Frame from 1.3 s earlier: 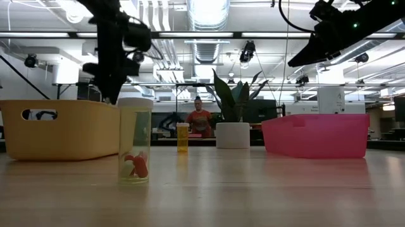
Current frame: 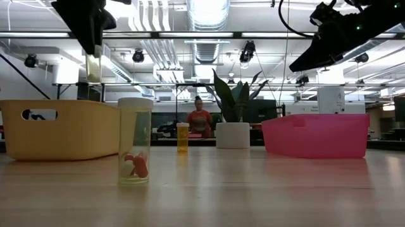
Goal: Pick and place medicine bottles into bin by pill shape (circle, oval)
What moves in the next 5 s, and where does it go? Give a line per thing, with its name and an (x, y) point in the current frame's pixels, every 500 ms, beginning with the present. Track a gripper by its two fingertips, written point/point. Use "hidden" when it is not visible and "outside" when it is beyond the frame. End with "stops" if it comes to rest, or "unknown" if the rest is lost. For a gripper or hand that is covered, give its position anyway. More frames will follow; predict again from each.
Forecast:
robot's left gripper: (98, 56)/(94, 54) (98, 75)/(94, 73) (96, 97)/(92, 96) (95, 111)/(91, 111) (93, 119)/(88, 120) (94, 121)/(86, 122) (88, 110)/(80, 110) (121, 61)/(114, 58) (158, 16)/(154, 13) (161, 14)/(162, 15) (161, 21)/(163, 22)
robot's right gripper: (290, 68)/(292, 70) (291, 70)/(293, 72) (291, 70)/(293, 72) (291, 70)/(293, 72) (291, 70)/(293, 72) (291, 70)/(293, 72) (291, 70)/(293, 72) (290, 69)/(293, 72) (288, 65)/(293, 71) (283, 60)/(288, 73) (284, 38)/(289, 60)

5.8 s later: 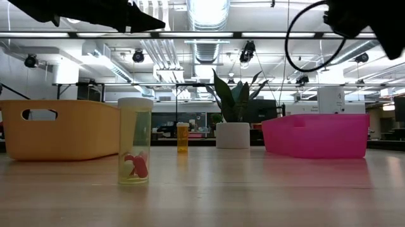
pink pill bottle: hidden hidden hidden hidden hidden (294, 73) (305, 88) (319, 107) (322, 118) (323, 127) hidden
robot's right gripper: (400, 59)/outside outside outside outside (344, 59)/(352, 69) (289, 48)/(295, 54) (307, 90)/(313, 90) (316, 99)/(322, 101) (322, 119)/(327, 119) (317, 122)/(322, 122) (318, 126)/(323, 126)

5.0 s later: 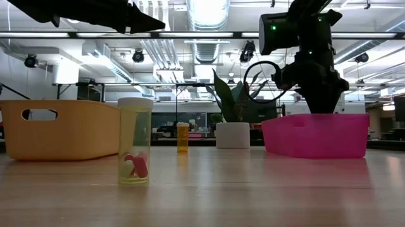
robot's left gripper: (160, 22)/(162, 23) (160, 22)/(162, 23) (160, 22)/(162, 23) (160, 22)/(162, 23) (160, 23)/(162, 22) (161, 24)/(162, 18) (165, 25)/(167, 16) (187, 51)/(193, 42) (186, 83)/(190, 82) (183, 107)/(183, 108) (183, 113)/(183, 114)
robot's right gripper: (318, 126)/(323, 126) (317, 126)/(324, 126) (316, 120)/(325, 120) (318, 106)/(327, 109) (300, 79)/(306, 85) (273, 55)/(271, 62) (290, 30)/(284, 38) (301, 28)/(294, 35) stops

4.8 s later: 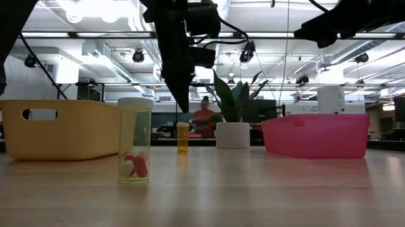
orange pill bottle: (182, 137) (182, 137) (182, 137) (177, 116) (168, 81) (124, 62) (84, 81) hidden hidden hidden hidden
robot's left gripper: (183, 109)/(184, 109) (181, 119)/(182, 121) (183, 125)/(183, 127) (182, 125)/(182, 126) (173, 75)/(173, 75) (124, 49)/(123, 46) (83, 72)/(81, 70) (82, 100)/(79, 101) (95, 117)/(93, 119) (93, 124)/(91, 126) (93, 123)/(90, 126)

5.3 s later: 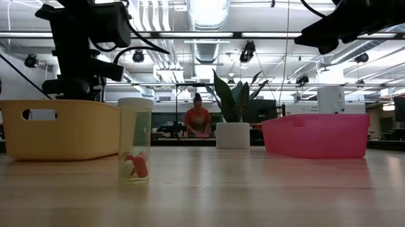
robot's left gripper: (90, 121)/(87, 124) (98, 106)/(95, 109) (127, 69)/(126, 67) (163, 17)/(161, 14) (169, 24)/(168, 22) (170, 17)/(169, 16) outside outside stops
robot's right gripper: (302, 34)/(295, 42) (301, 34)/(295, 42) (301, 33)/(296, 43) (291, 25)/(287, 39) (275, 3)/(270, 22) outside/(239, 1) outside/(191, 17) (154, 21)/(162, 47) (131, 85)/(147, 96) (132, 86)/(146, 98) (119, 103)/(135, 113)

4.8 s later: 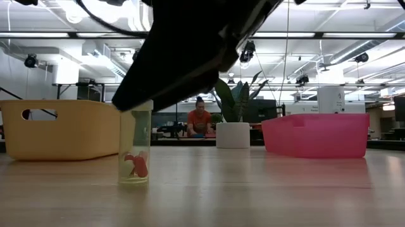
yellow bottle with red oval pills: (135, 141) (135, 141) (145, 123) (177, 85) (223, 68) (270, 77) (289, 99) (292, 109) hidden hidden hidden
robot's right gripper: (121, 100)/(137, 110) (123, 106)/(136, 113) (125, 98)/(133, 104) (170, 47)/(173, 56) (217, 48)/(220, 54) (263, 65)/(269, 70) (282, 88)/(288, 91) (285, 99)/(291, 101) (289, 120)/(295, 120) (288, 121)/(297, 121) (287, 106)/(297, 108)

